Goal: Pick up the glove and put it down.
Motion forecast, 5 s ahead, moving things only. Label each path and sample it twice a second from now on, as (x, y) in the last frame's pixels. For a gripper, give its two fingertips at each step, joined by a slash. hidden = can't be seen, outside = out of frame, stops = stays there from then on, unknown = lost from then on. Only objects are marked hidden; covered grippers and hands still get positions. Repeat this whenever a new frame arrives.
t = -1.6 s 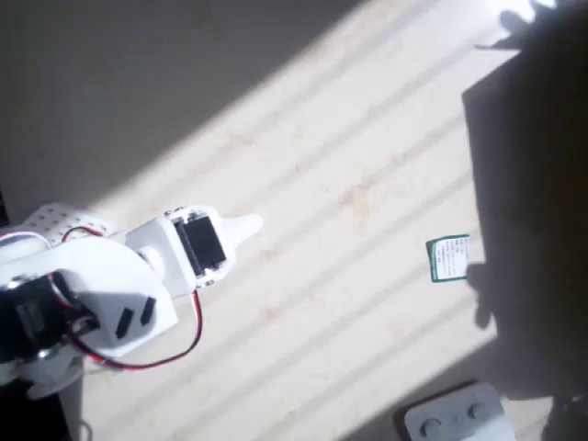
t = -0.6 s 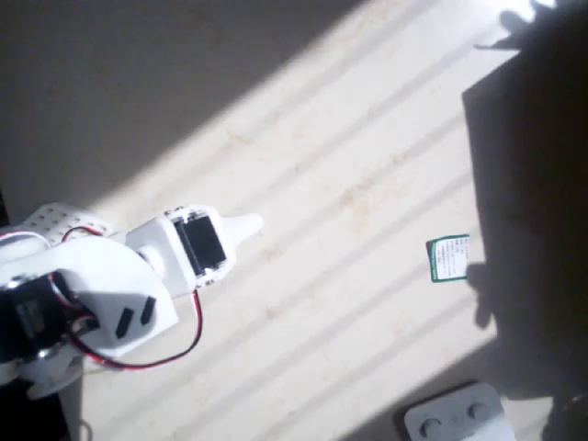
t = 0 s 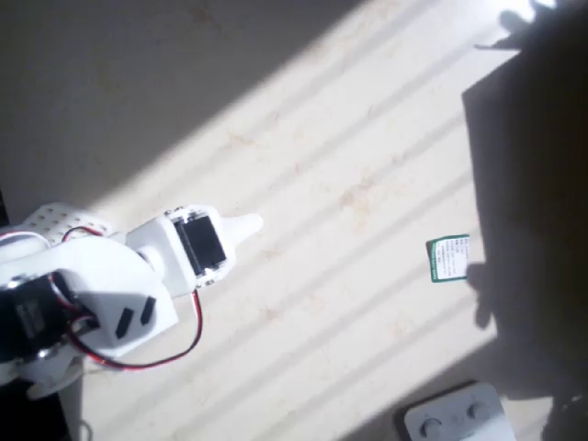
gripper: (255, 223)/(255, 223) (255, 223)/(255, 223) (273, 226)/(273, 226) (403, 130)/(403, 130) outside outside outside outside outside outside outside

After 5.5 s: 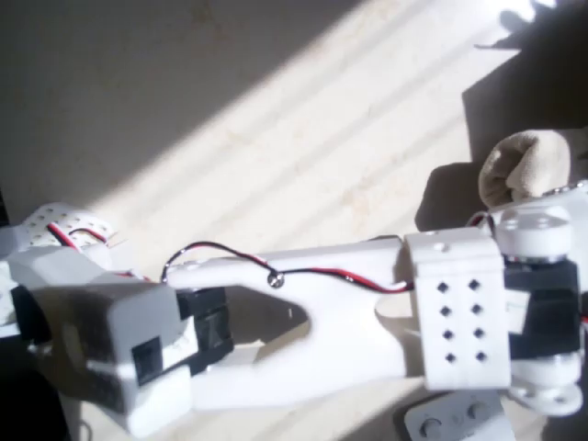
beige work glove: (542, 182) (514, 285) (497, 300) stops
gripper: (530, 207)/(536, 205) (491, 313)/(498, 313) (461, 316)/(466, 316) (465, 319)/(471, 318) (457, 318)/(503, 313) (511, 257)/(573, 240) (473, 154)/(523, 132) (459, 156)/(505, 136) (458, 157)/(459, 156) (459, 158)/(459, 158) (520, 149)/(521, 149)

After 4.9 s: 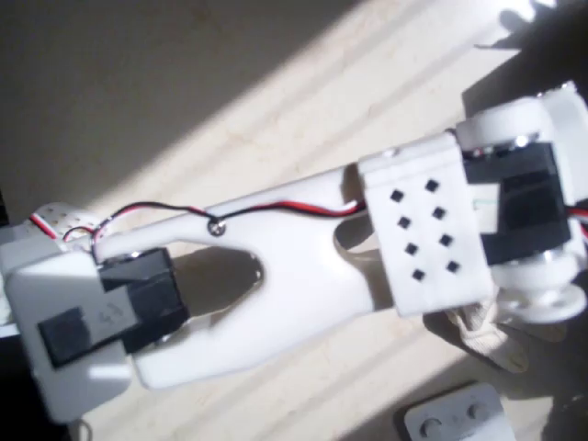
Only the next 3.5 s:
gripper: (508, 150)/(509, 150) (467, 174)/(468, 174) (308, 215)/(309, 215) (278, 221)/(278, 221) (252, 225)/(252, 225) stops

